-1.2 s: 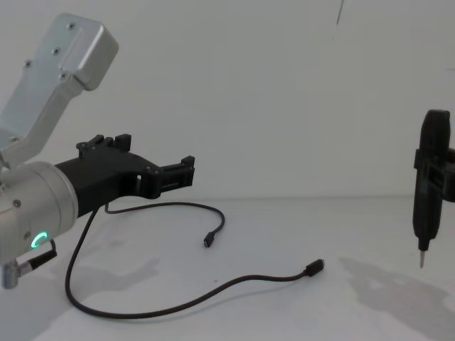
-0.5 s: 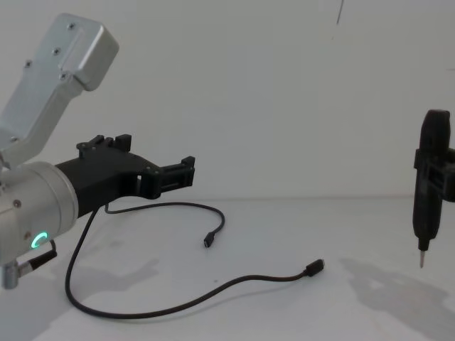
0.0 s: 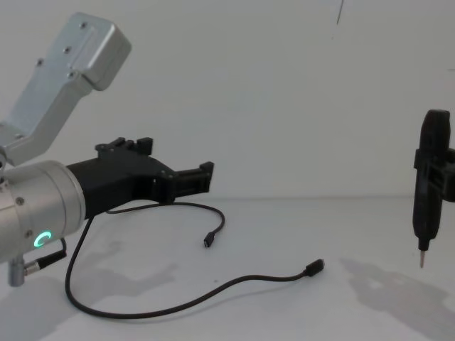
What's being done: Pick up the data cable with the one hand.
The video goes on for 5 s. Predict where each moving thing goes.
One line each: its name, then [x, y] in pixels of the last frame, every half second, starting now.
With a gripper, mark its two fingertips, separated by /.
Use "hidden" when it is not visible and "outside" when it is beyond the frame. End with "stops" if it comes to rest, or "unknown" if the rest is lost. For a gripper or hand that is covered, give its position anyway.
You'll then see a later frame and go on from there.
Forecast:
black data cable: [179, 266] [179, 266] [179, 266] [179, 266] [179, 266] [179, 266] [180, 268] [182, 271] [181, 259] [173, 246] [169, 242]
black voltage tester pen: [431, 179] [431, 179] [431, 179] [431, 179] [431, 179] [431, 179] [431, 179] [431, 179] [431, 179] [431, 179] [411, 154]
robot's left gripper: [157, 141]/[213, 168] [191, 158]/[242, 189] [223, 203]/[266, 242] [234, 239]/[273, 281] [242, 255]/[284, 297] [250, 269]/[285, 305] [257, 280]/[273, 295] [259, 286]/[262, 289] [251, 262]/[254, 265] [235, 238]/[238, 241] [229, 229]/[232, 232]
robot's right gripper: [421, 159]/[439, 157] [421, 159]/[439, 157] [421, 159]/[439, 157] [421, 159]/[439, 157] [421, 159]/[439, 157] [421, 159]/[439, 157] [421, 159]/[439, 157] [421, 159]/[439, 157] [421, 159]/[439, 157] [421, 159]/[439, 157] [408, 141]/[426, 140]

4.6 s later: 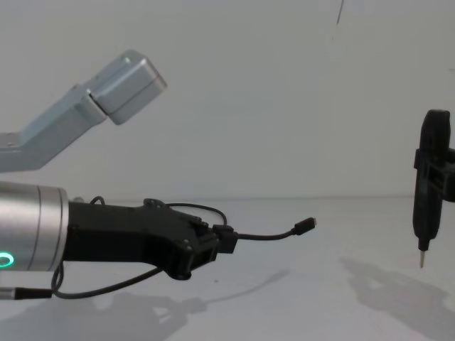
black voltage tester pen: [431, 179] [406, 148] [389, 126] [377, 120] [362, 121] [350, 122] [344, 121] [339, 121] [342, 123] [344, 125] [338, 130]
robot's left gripper: [233, 236]/[236, 239] [228, 228]/[231, 231] [227, 226]/[230, 229] stops
robot's right gripper: [421, 159]/[439, 157] [402, 132]/[420, 131] [381, 100]/[398, 101] [375, 97]/[392, 99] [358, 98]/[374, 101] [345, 99]/[361, 103] [341, 95]/[356, 99] [335, 98]/[351, 101] [338, 100]/[354, 103] [342, 101]/[358, 104] [333, 107]/[349, 110]

